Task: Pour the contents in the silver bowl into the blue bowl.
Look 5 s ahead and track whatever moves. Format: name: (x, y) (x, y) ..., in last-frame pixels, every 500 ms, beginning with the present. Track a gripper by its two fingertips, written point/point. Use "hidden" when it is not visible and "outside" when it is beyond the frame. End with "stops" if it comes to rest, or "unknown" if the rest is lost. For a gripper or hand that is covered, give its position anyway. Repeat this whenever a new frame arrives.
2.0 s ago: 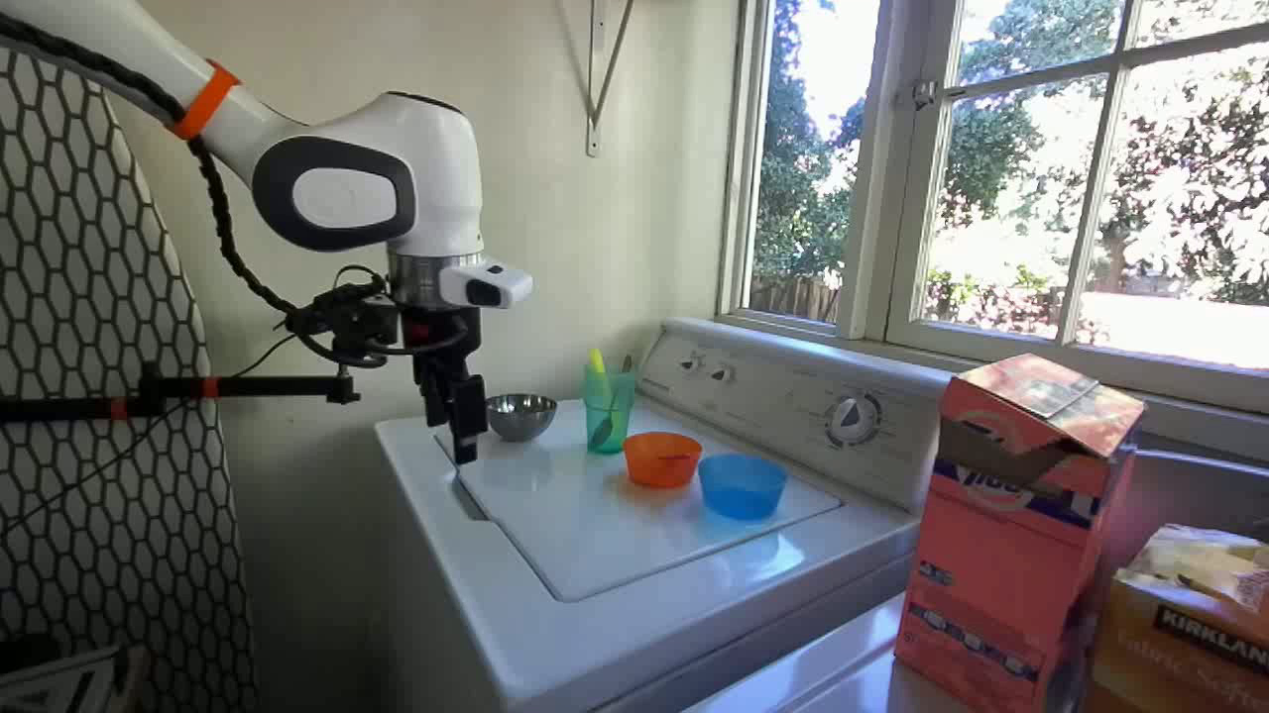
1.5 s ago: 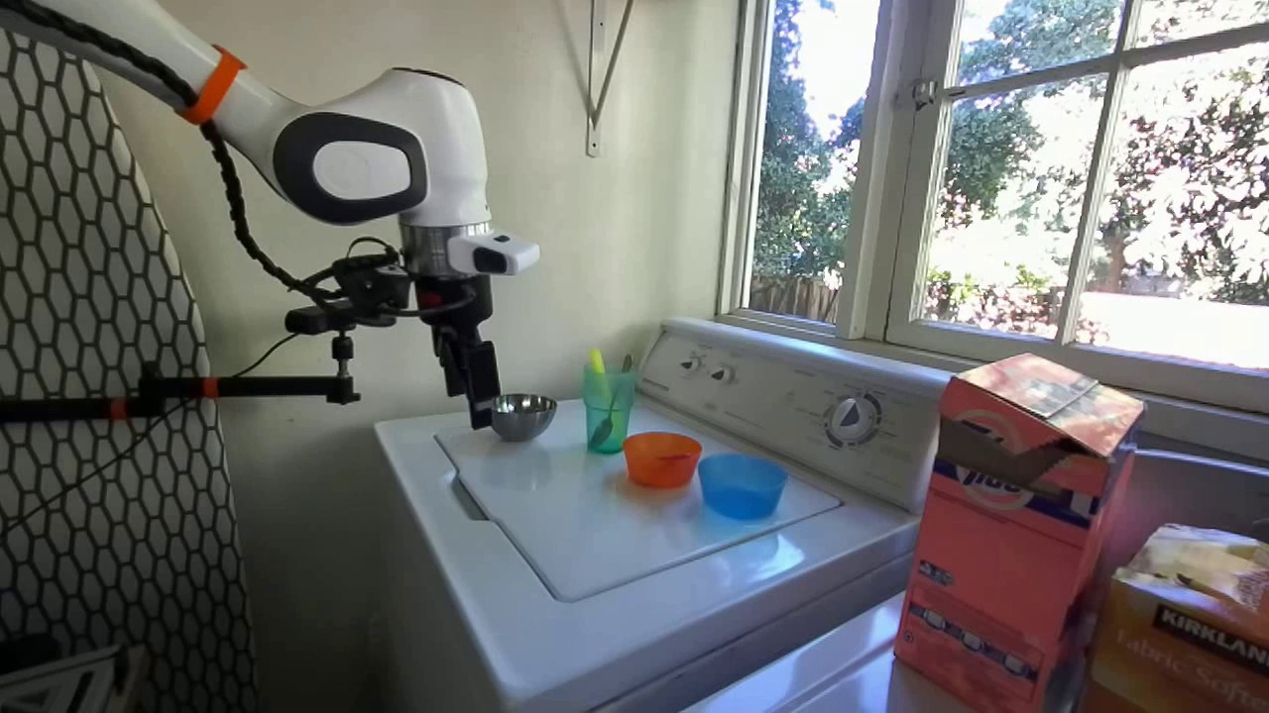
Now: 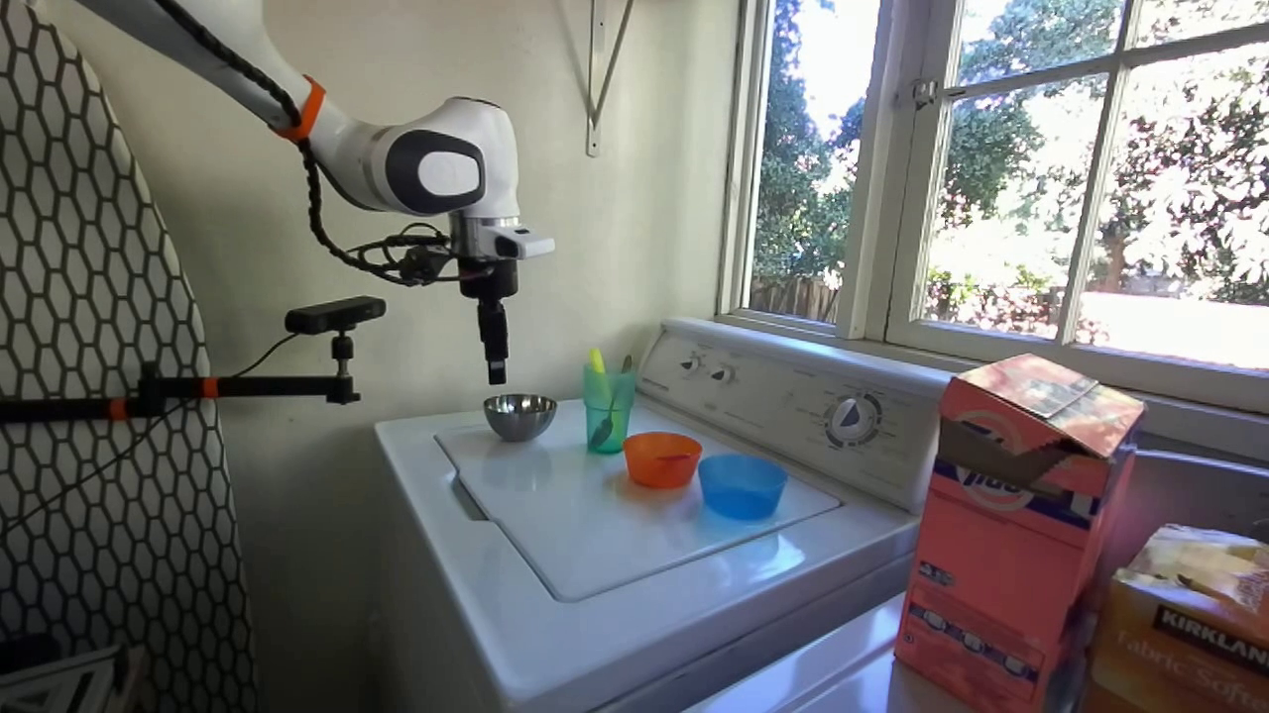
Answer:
silver bowl: (520, 416) (520, 416) (520, 416) (520, 416) (520, 416) (506, 414) (498, 418) (510, 428) (514, 428) (550, 416) (586, 405)
gripper: (500, 383)/(494, 361) (510, 399)/(505, 378) (512, 418)/(504, 396) (517, 432)/(509, 414) (517, 428)/(515, 424) (516, 425)/(515, 424) (512, 431)/(511, 430) (521, 442)/(520, 441) (525, 443)/(524, 442) (573, 461)/(572, 460) (587, 433)/(587, 432)

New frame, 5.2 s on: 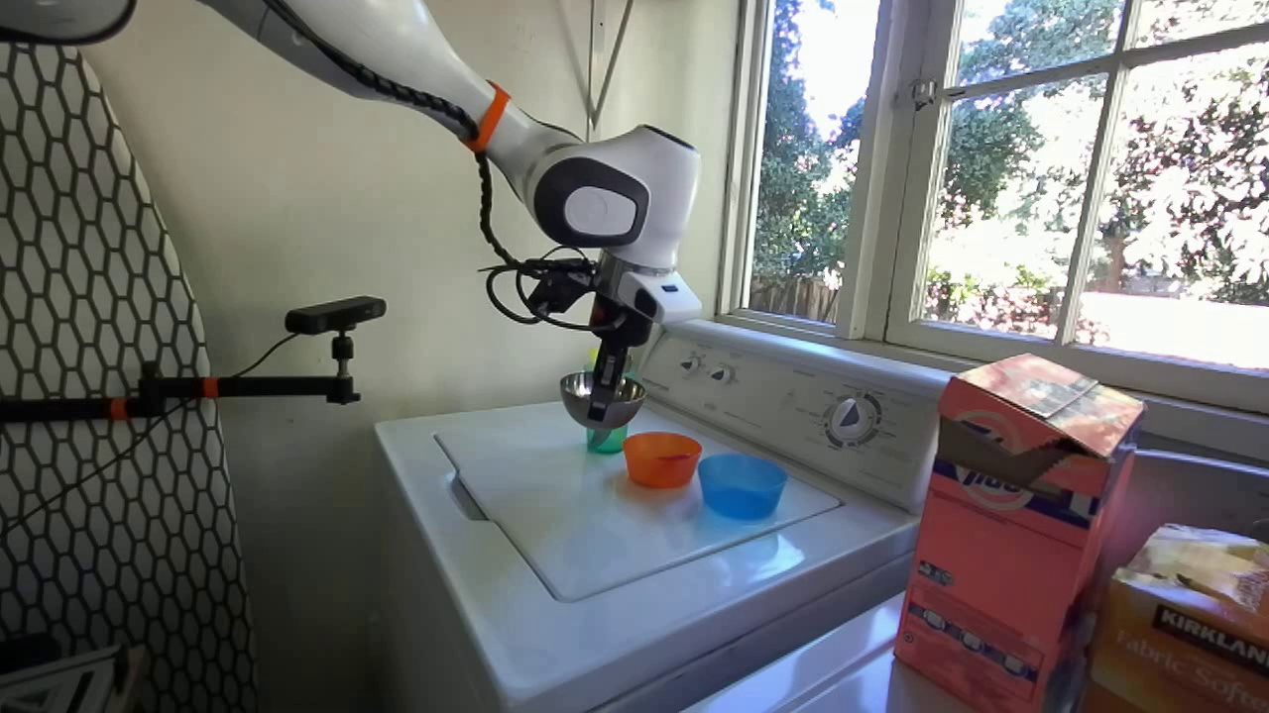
silver bowl: (601, 400) (631, 404) (687, 414) (737, 404) (776, 404) (785, 411) (783, 421) (792, 420) (789, 412) (764, 408) (758, 413)
gripper: (596, 421)/(596, 420) (607, 419)/(608, 418) (665, 441)/(666, 440) (719, 421)/(720, 420) (770, 431)/(770, 429) (786, 426)/(786, 424) (784, 443)/(784, 442) (793, 443)/(793, 442) (787, 422)/(787, 421) (763, 411)/(763, 411) (751, 412)/(751, 412)

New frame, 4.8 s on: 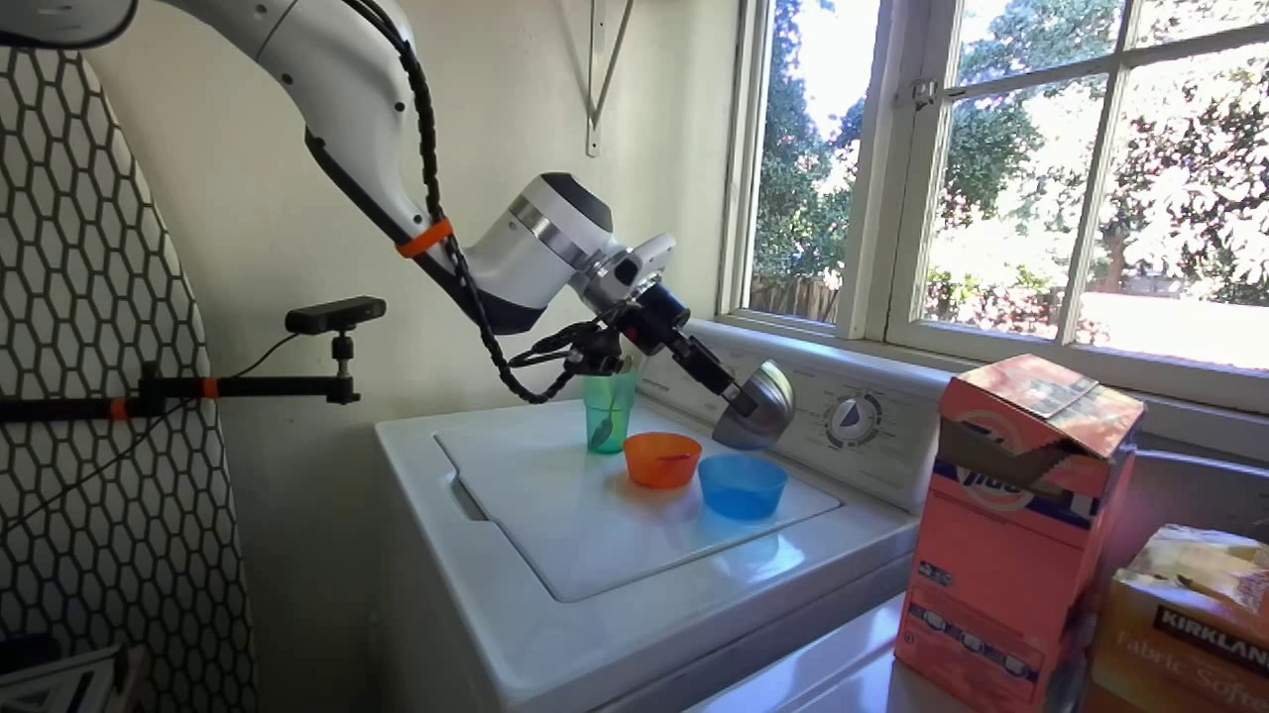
gripper: (754, 408)/(754, 408) (757, 421)/(757, 421) (763, 419)/(763, 419) (760, 417)/(760, 417) (758, 403)/(758, 404) (754, 393)/(754, 393) (752, 390)/(753, 391) (752, 379)/(752, 380) (745, 368)/(745, 369) (745, 373)/(746, 374) (747, 383)/(747, 384)

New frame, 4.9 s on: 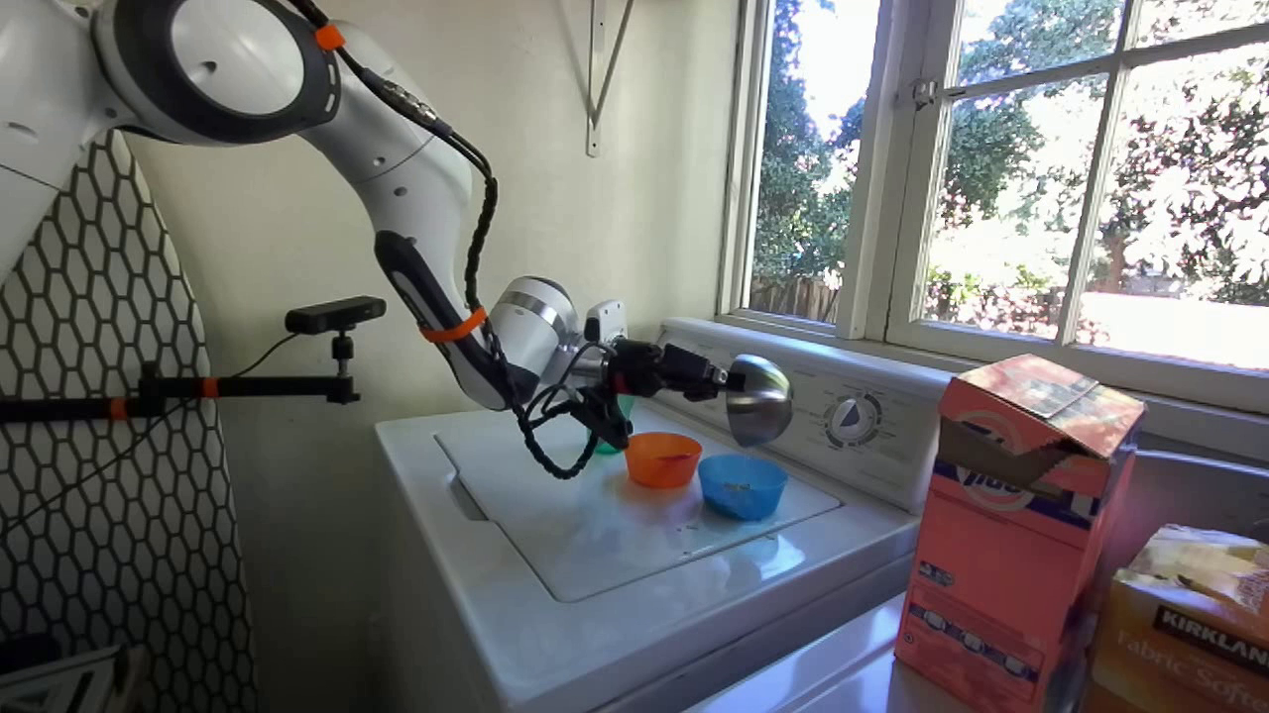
silver bowl: (757, 400) (752, 418) (744, 415) (747, 407) (749, 394) (748, 392) (754, 411) (767, 438) (770, 436) (755, 424) (750, 426)
gripper: (747, 380)/(747, 381) (741, 398)/(741, 399) (730, 394)/(731, 395) (733, 386)/(734, 388) (730, 370)/(731, 371) (729, 368)/(730, 369) (743, 395)/(743, 396) (762, 435)/(762, 435) (771, 432)/(771, 432) (759, 429)/(759, 428) (759, 435)/(759, 434)

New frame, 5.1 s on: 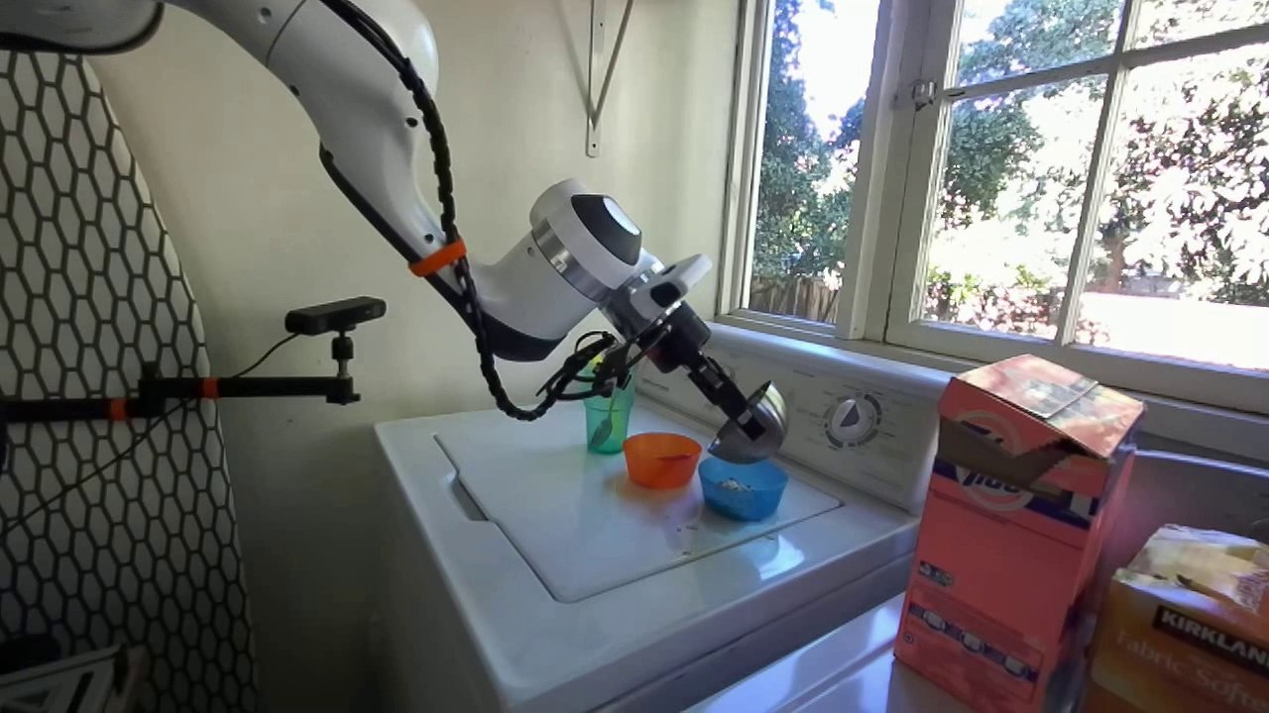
silver bowl: (749, 426) (724, 399) (670, 389) (608, 391) (551, 395) (505, 401) (500, 416) stops
gripper: (759, 433)/(759, 432) (748, 400)/(747, 400) (696, 394)/(694, 394) (641, 371)/(639, 371) (581, 386)/(580, 386) (544, 399)/(541, 399) (541, 415)/(539, 415) (537, 426)/(535, 426) (536, 422)/(534, 421) (536, 420)/(534, 420) (539, 435)/(537, 434)

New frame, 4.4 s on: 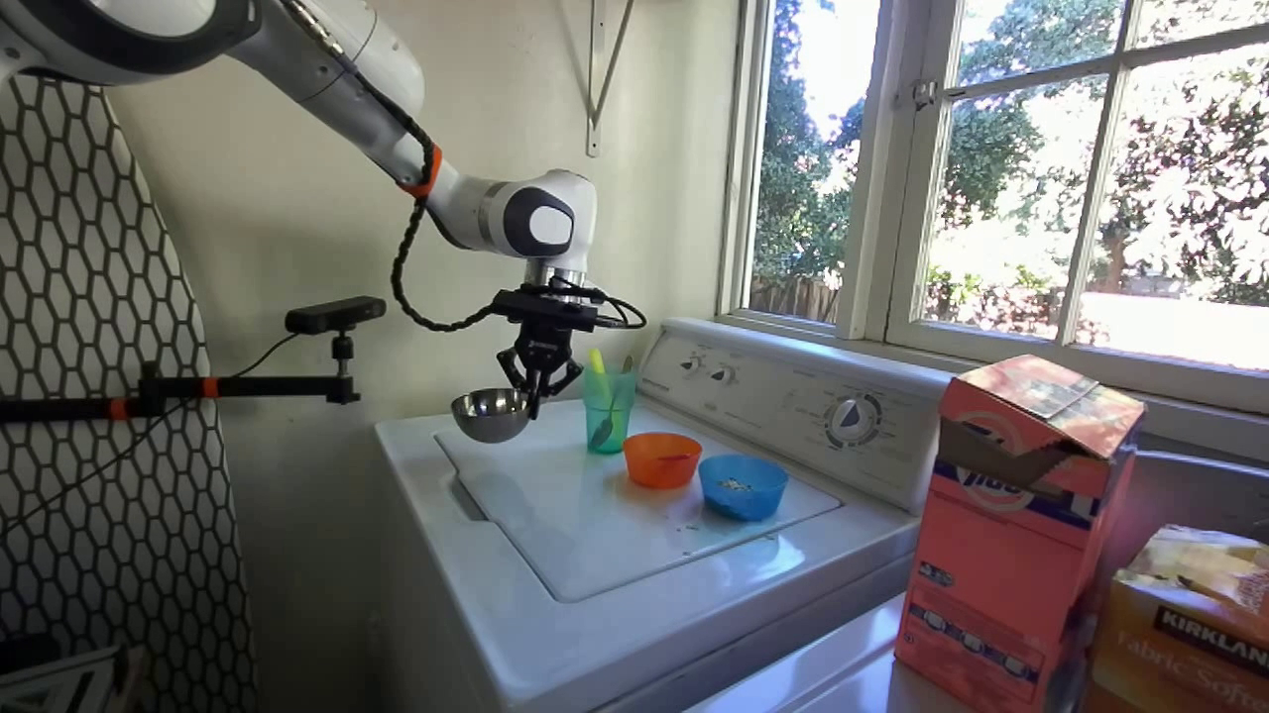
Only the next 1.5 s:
gripper: (534, 419)/(532, 418) (540, 433)/(538, 432) (543, 436)/(536, 435) (561, 434)/(522, 428)

